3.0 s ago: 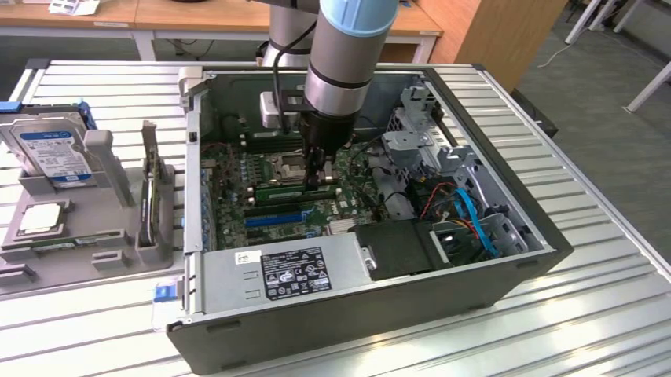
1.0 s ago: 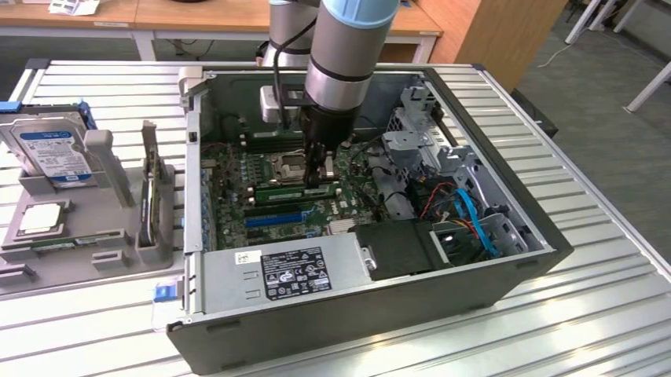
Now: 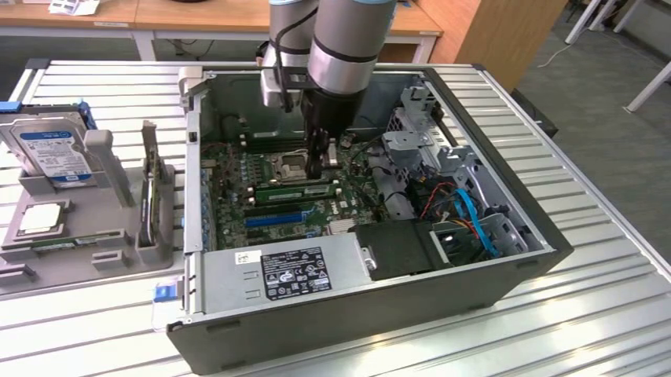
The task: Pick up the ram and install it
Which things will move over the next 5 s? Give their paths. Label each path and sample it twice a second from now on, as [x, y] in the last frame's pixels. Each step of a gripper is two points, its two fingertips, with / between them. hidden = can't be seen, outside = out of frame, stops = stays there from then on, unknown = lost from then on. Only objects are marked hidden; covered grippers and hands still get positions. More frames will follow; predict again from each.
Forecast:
black robot gripper: [315, 179]/[313, 171] [316, 173]/[315, 164] [317, 166]/[316, 158] [318, 160]/[317, 152] [319, 154]/[318, 146] [320, 148]/[319, 140] stops

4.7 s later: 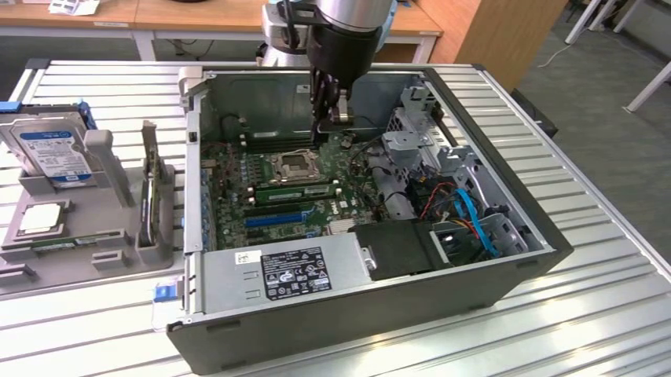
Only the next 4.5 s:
black robot gripper: [321, 143]/[320, 135] [322, 143]/[321, 135] [327, 143]/[325, 135] [332, 142]/[330, 134] [337, 142]/[334, 134] [341, 142]/[339, 133] stops

